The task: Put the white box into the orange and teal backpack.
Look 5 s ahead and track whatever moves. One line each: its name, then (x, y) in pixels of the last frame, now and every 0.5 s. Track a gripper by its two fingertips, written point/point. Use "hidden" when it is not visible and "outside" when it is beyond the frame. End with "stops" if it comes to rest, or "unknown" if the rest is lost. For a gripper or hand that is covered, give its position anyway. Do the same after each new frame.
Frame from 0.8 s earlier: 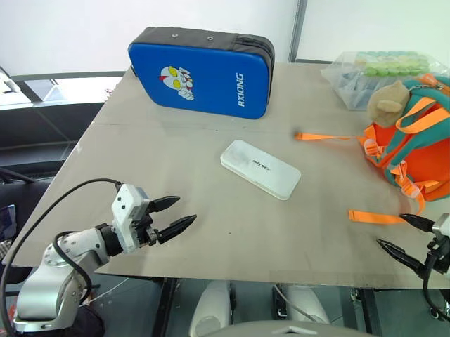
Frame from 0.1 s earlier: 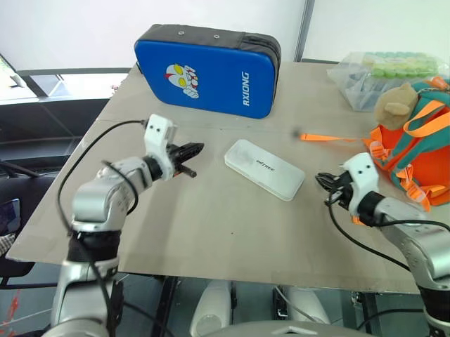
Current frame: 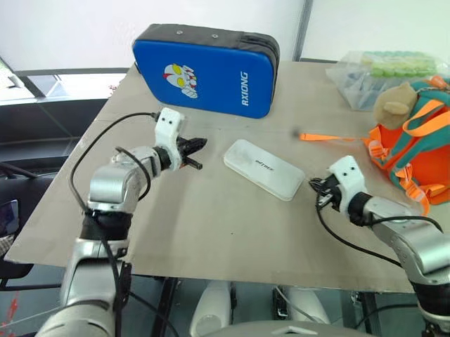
white box: (263, 169) (255, 167) (271, 186) (268, 191) (263, 190) (259, 188) (255, 179) (247, 166) (216, 131) (198, 114) (215, 125)
orange and teal backpack: (418, 140) (418, 140) (418, 140) (418, 140) (418, 140) (418, 140) (418, 140) (416, 132) (360, 123) (318, 129) (316, 138)
beige plush zipper charm: (390, 105) (390, 105) (390, 105) (390, 105) (390, 105) (390, 105) (390, 105) (386, 92) (321, 98) (281, 126) (285, 144)
left gripper: (205, 139)/(207, 140) (217, 154)/(218, 157) (228, 192)/(229, 196) (221, 204)/(225, 203) (232, 201)/(236, 198) (243, 197)/(247, 193) (243, 188)/(247, 183) (238, 177)/(241, 171) (212, 145)/(213, 139) (194, 133)/(196, 127) (205, 146)/(208, 141)
right gripper: (311, 179)/(309, 183) (295, 178)/(293, 181) (314, 179)/(312, 182) (310, 179)/(309, 182) (320, 173)/(314, 180) (331, 167)/(320, 178) (400, 142)/(373, 155) (411, 112)/(392, 121) (347, 116)/(339, 117) (311, 139)/(307, 138) (312, 153)/(308, 152)

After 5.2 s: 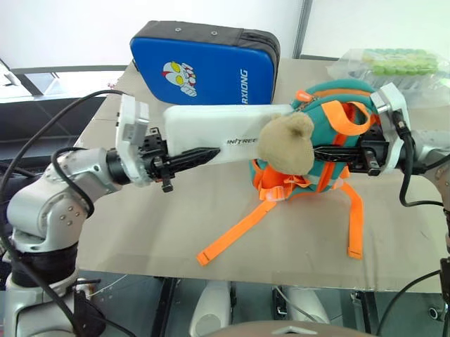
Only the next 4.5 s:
white box: (232, 133) (280, 140) hidden hidden hidden hidden hidden hidden hidden hidden
orange and teal backpack: (318, 139) (319, 150) (319, 152) (308, 144) (312, 141) (313, 137) (310, 129) (307, 119) (326, 129) (324, 137)
beige plush zipper charm: (286, 144) (283, 156) (267, 159) (250, 109) (257, 88) (259, 76) (248, 92) (223, 146) (239, 146) (242, 165)
left gripper: (217, 154)/(221, 150) (269, 156)/(271, 152) (302, 156)/(305, 157) (243, 121)/(251, 133) (257, 96)/(262, 94) (259, 86)/(262, 79) (247, 107)/(248, 103) (225, 153)/(225, 154) (236, 153)/(246, 157) (196, 180)/(217, 197)
right gripper: (313, 152)/(309, 151) (312, 166)/(308, 165) (303, 168)/(299, 166) (304, 157)/(299, 156) (300, 158)/(295, 157) (300, 152)/(295, 151) (311, 127)/(307, 126) (335, 84)/(331, 86) (337, 139)/(324, 145) (394, 178)/(373, 204)

